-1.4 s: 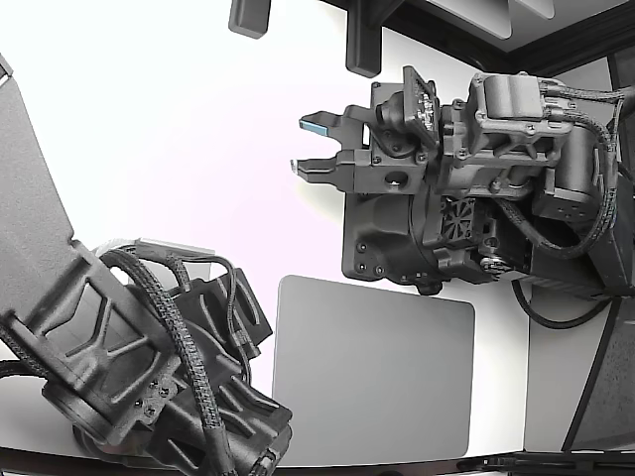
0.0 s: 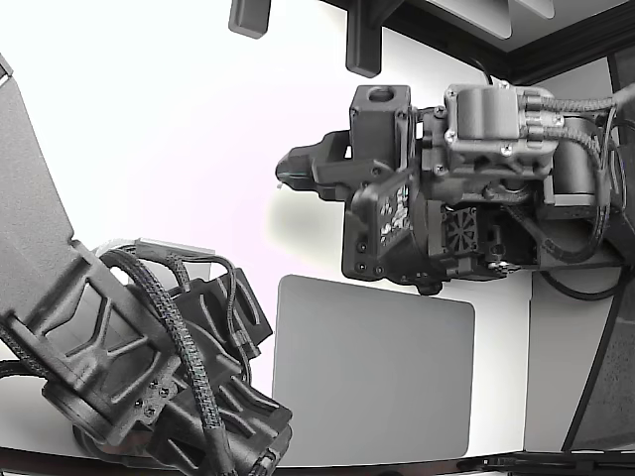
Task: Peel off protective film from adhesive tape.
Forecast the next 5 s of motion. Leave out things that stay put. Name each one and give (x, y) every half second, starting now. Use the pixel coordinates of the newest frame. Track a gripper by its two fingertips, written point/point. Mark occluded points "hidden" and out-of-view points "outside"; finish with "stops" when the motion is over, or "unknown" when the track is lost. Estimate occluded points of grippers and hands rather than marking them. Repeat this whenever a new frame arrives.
right gripper: (277, 171)/(280, 183) (259, 193)/(262, 205) (241, 216)/(245, 226) (229, 234)/(233, 244) (224, 239)/(229, 248) stops

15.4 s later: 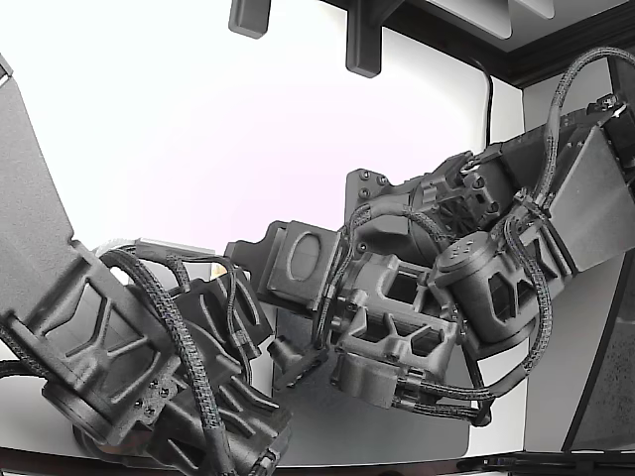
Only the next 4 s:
right gripper: (226, 250)/(227, 258) (224, 250)/(226, 259) (224, 254)/(226, 262) (224, 257)/(226, 265) (226, 258)/(229, 266) (230, 257)/(232, 266) (233, 256)/(236, 265) (284, 206)/(287, 219) (324, 97)/(309, 141)

